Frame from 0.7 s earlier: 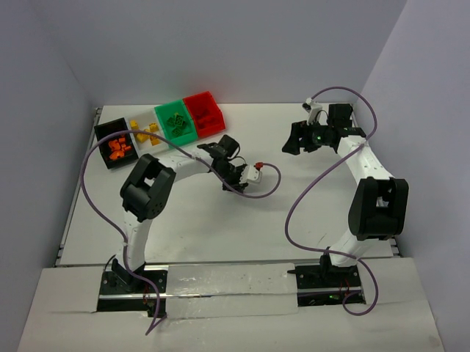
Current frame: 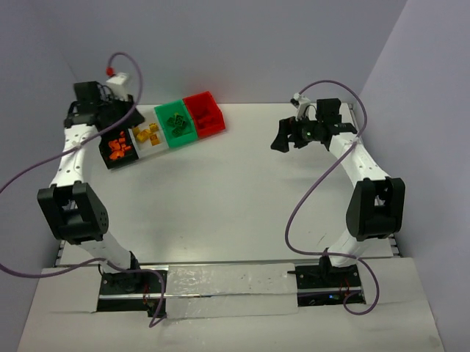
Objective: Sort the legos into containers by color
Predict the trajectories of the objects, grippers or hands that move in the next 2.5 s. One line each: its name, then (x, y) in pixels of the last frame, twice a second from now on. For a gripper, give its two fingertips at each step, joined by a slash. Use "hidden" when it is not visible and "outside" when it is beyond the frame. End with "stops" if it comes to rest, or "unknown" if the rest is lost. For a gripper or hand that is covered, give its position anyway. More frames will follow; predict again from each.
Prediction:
robot's left gripper: (143, 118)/(146, 119) (112, 134)/(115, 133) (107, 132)/(113, 131) (114, 129)/(130, 127) (165, 120)/(185, 124) unknown
robot's right gripper: (272, 146)/(288, 140) (272, 145)/(289, 138) (277, 145)/(295, 138) (282, 131)/(301, 125) (273, 120)/(294, 113) unknown

